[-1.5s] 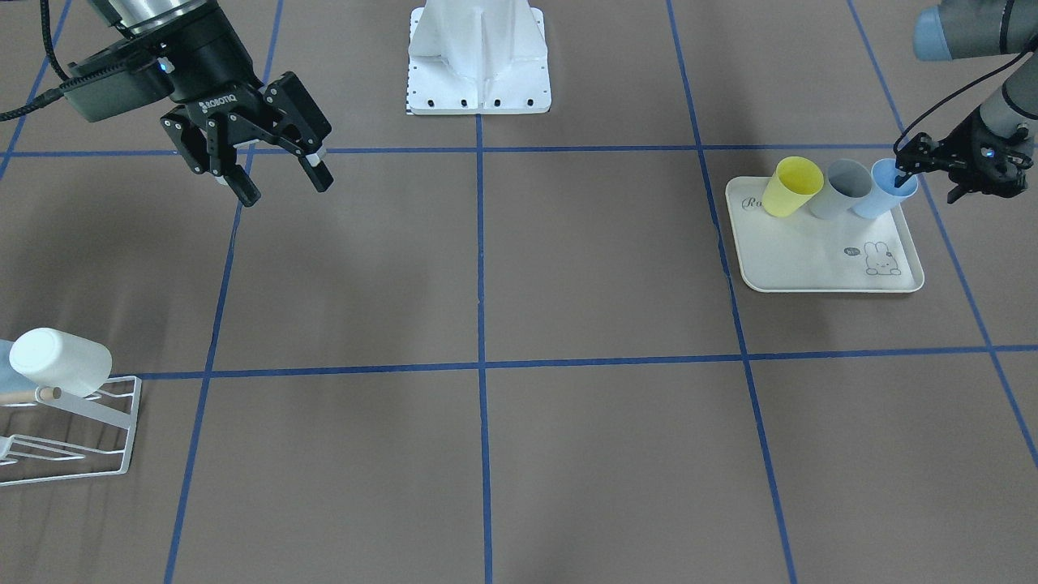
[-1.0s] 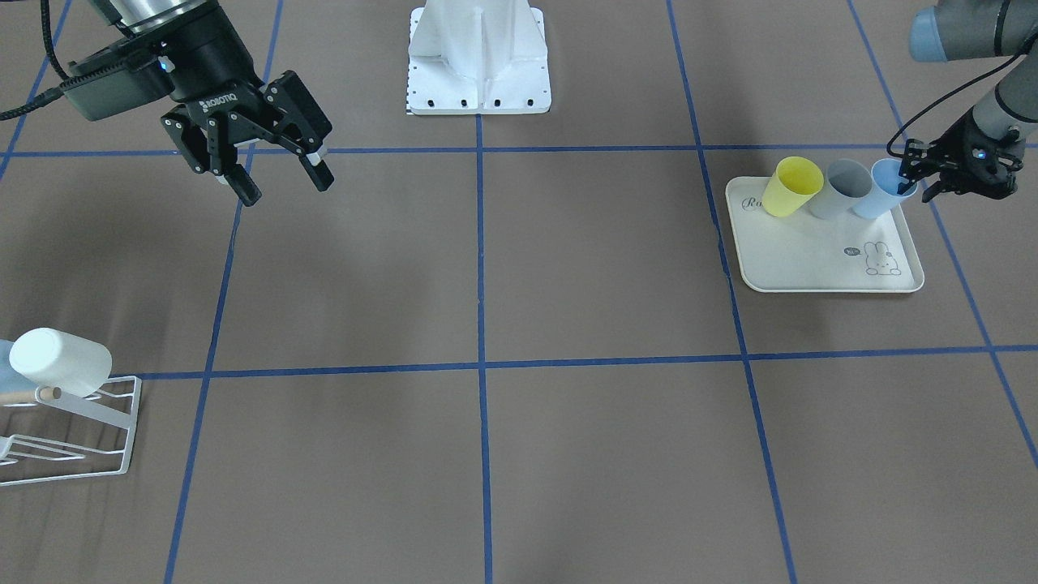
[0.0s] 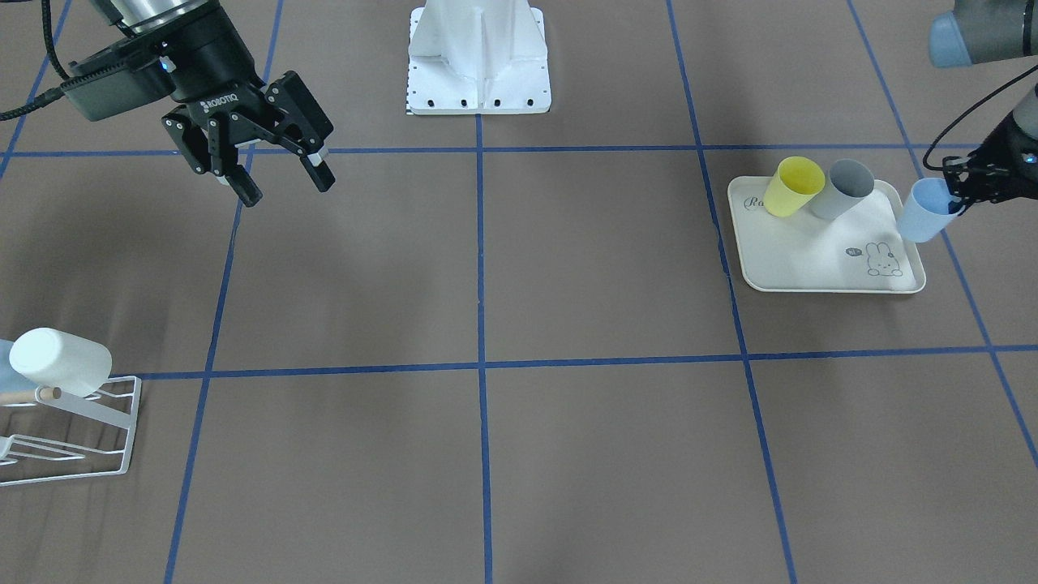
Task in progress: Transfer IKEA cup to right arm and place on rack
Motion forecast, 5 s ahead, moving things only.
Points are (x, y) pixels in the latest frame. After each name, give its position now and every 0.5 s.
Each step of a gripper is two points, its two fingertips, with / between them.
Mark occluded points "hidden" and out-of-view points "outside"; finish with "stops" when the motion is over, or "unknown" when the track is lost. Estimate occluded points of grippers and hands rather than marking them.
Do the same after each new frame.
light blue cup: (926, 211) (897, 268) (868, 326) (827, 364) (736, 327) (645, 291) (587, 268) (543, 251) (499, 234) (473, 227) (462, 226)
robot's left gripper: (953, 211)/(951, 211) outside (1025, 333)/(1022, 334) (828, 355)/(827, 355) (662, 310)/(661, 310) (606, 281)/(607, 281) (561, 251)/(562, 251) (506, 228)/(508, 228) (484, 220)/(485, 220) (469, 225)/(470, 225) (460, 222)/(461, 222)
robot's right gripper: (328, 188)/(261, 203) (330, 186)/(263, 202) (336, 181)/(271, 199) (352, 181)/(299, 204) (390, 224)/(354, 252) (440, 231)/(421, 267) (449, 225)/(438, 263) (454, 227)/(442, 264) stops

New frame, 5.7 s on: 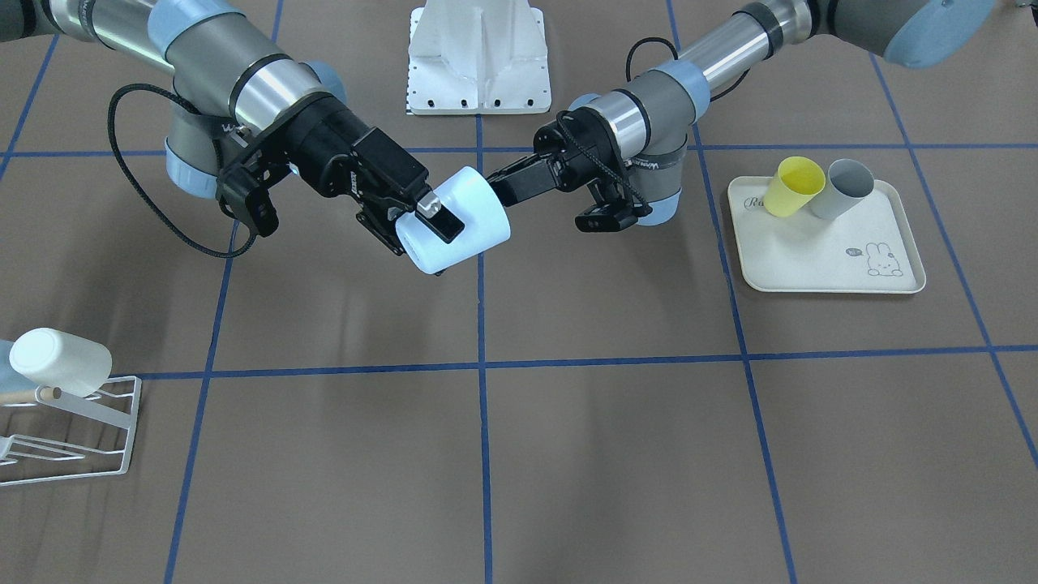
light blue cup: (452, 221) (442, 225) (432, 230) (343, 272) (170, 355) (39, 419) hidden hidden hidden hidden hidden
robot's left gripper: (451, 216)/(452, 216) (451, 214)/(455, 213) (453, 212)/(482, 206) (458, 214)/(488, 205) (488, 240)/(509, 213) (538, 244)/(536, 205) (610, 227)/(597, 182) (631, 218)/(616, 172) stops
robot's right gripper: (457, 232)/(446, 266) (459, 243)/(450, 269) (449, 247)/(441, 273) (377, 296)/(373, 321) (203, 407)/(185, 421) outside outside outside outside outside outside

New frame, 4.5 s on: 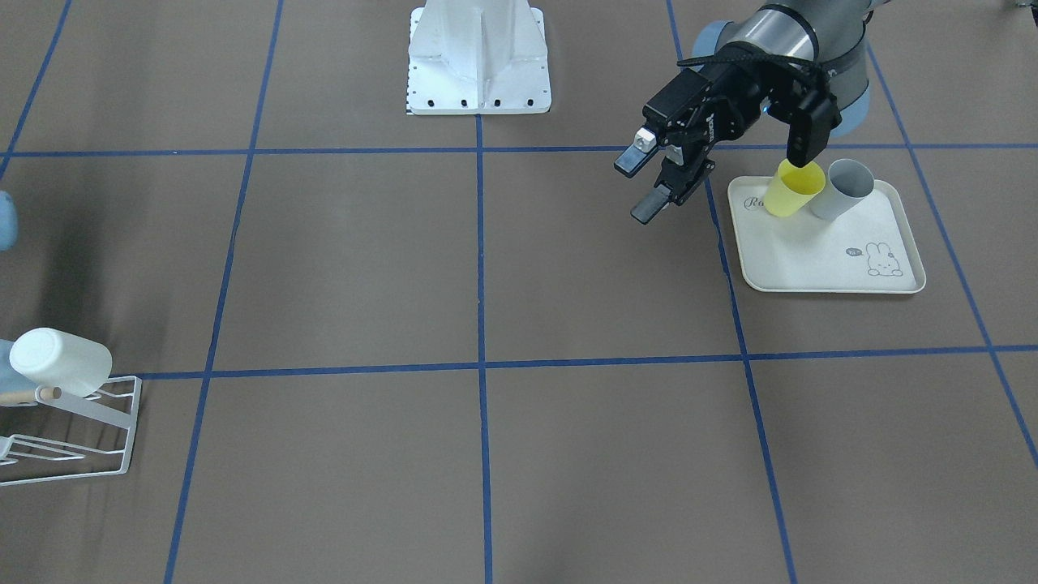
grey cup: (840, 188) (840, 188) (840, 188) (840, 188) (840, 188) (840, 188) (840, 188) (840, 188) (840, 188) (840, 188) (859, 198)
robot's left gripper: (636, 219)/(621, 175) (635, 219)/(620, 174) (635, 217)/(620, 172) (650, 219)/(631, 175) (751, 217)/(714, 179) (859, 187)/(812, 159) (916, 152)/(863, 130) (915, 165)/(861, 147) (897, 192)/(846, 176) (891, 199)/(846, 185) (871, 197)/(855, 191)
robot's right gripper: outside outside outside outside outside outside (37, 301)/(28, 324) (62, 289)/(55, 312) (95, 286)/(85, 308) (108, 281)/(98, 303) (109, 280)/(99, 302)

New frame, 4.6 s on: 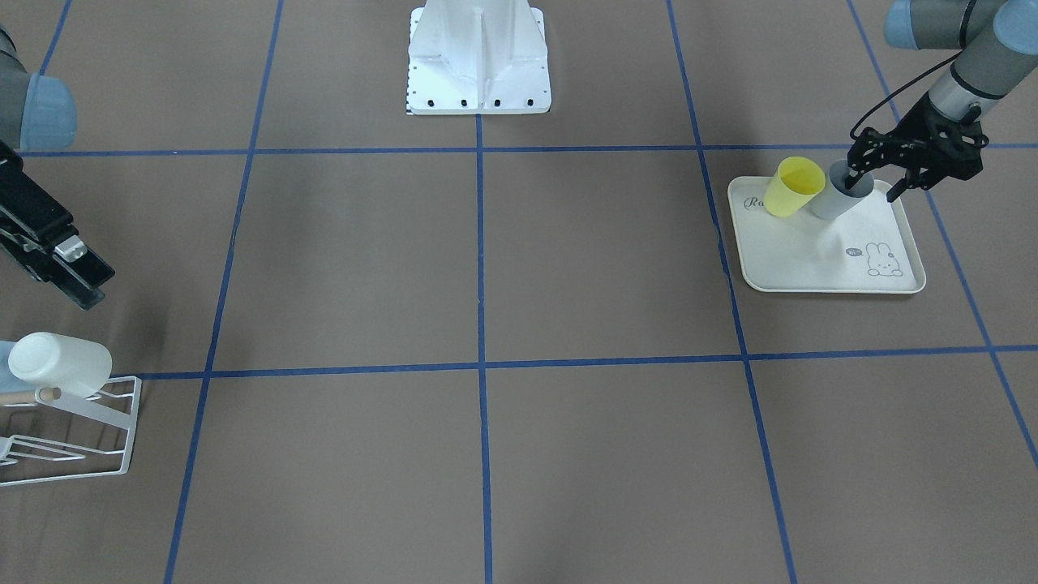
grey cup: (840, 188) (865, 202) (889, 215) (905, 244) (865, 274) (747, 277) (629, 280) (587, 278) (560, 275) (536, 266) (514, 252)
robot's left gripper: (888, 199)/(846, 186) (867, 195)/(859, 193) (889, 199)/(888, 199) (952, 245)/(951, 245) (897, 270)/(896, 270) (735, 280)/(735, 279) (628, 274)/(629, 274) (601, 280)/(602, 280) (560, 270)/(561, 271) (534, 257)/(535, 257) (507, 241)/(508, 242)
robot's right gripper: (108, 281)/(98, 303) (109, 279)/(99, 302) (120, 276)/(109, 300) (193, 267)/(175, 292) (279, 265)/(257, 291) (362, 253)/(342, 281) (421, 229)/(409, 261) (473, 219)/(461, 253) (477, 225)/(464, 257) stops

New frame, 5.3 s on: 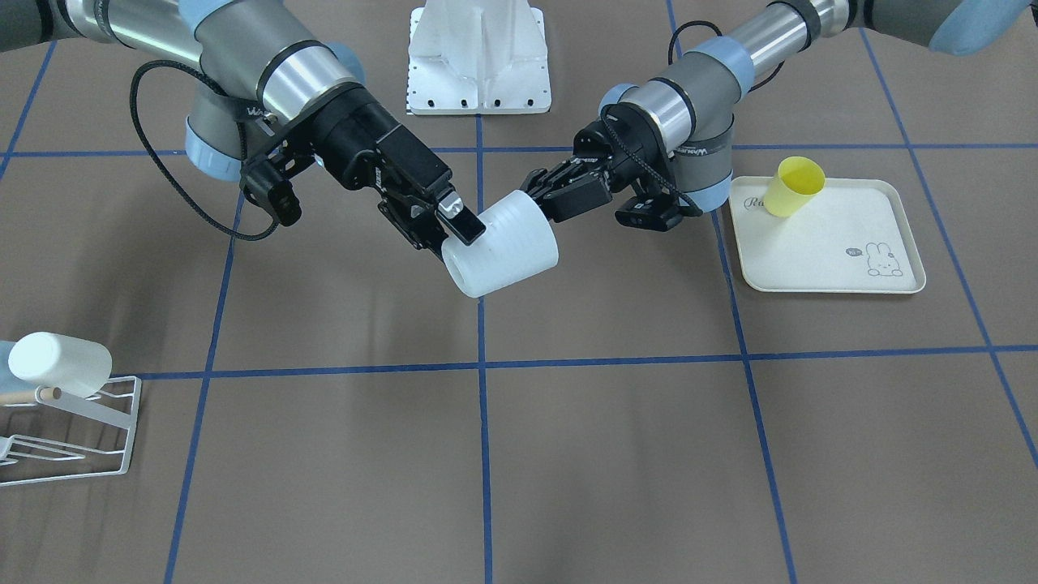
grey cup: (500, 243) (494, 238) (489, 233) (484, 228) (424, 263) (359, 303) (302, 337) hidden hidden hidden hidden
robot's left gripper: (500, 235)/(501, 235) (495, 229)/(496, 229) (486, 223)/(487, 224) (484, 221)/(485, 221) (479, 213)/(498, 216) (484, 206)/(522, 211) (502, 221)/(531, 209) (543, 235)/(546, 206) (638, 228)/(619, 193) (685, 222)/(659, 190) (690, 224)/(665, 193)
robot's right gripper: (478, 235)/(465, 265) (479, 237)/(465, 266) (479, 238)/(465, 267) (480, 242)/(469, 266) (480, 248)/(472, 267) (450, 265)/(445, 284) (275, 371)/(266, 386) (55, 464)/(6, 468) outside outside outside

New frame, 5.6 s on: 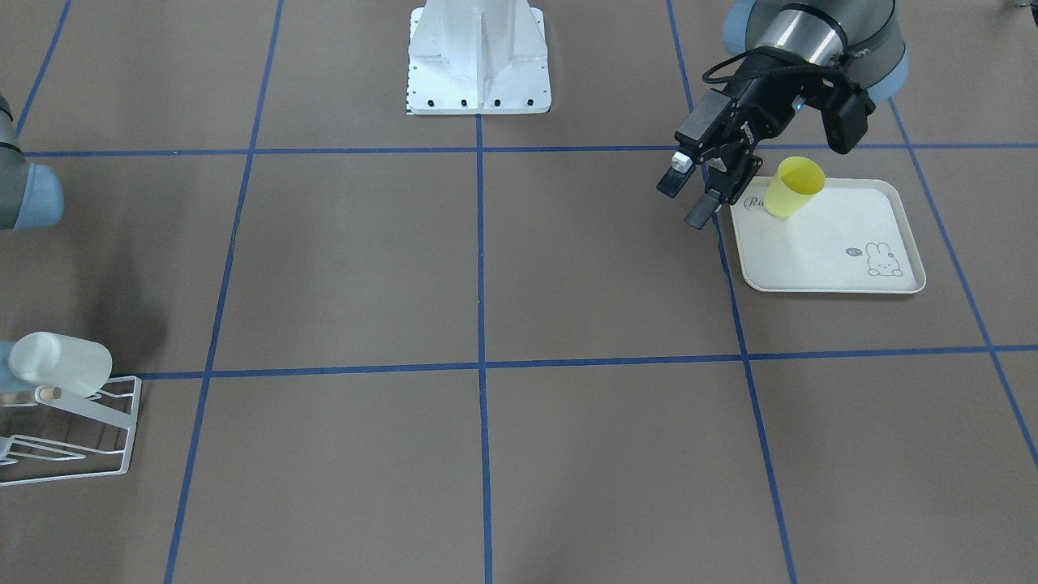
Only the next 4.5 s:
robot's left gripper: (691, 227)/(665, 197) (690, 228)/(664, 198) (689, 228)/(664, 199) (689, 228)/(664, 198) (689, 228)/(664, 198) (689, 228)/(664, 199) (696, 227)/(668, 199) (768, 220)/(729, 194) (862, 187)/(814, 165) (871, 164)/(822, 149)
robot's right gripper: outside outside outside outside outside outside outside (0, 412)/outside (70, 317)/outside (101, 286)/(42, 303)

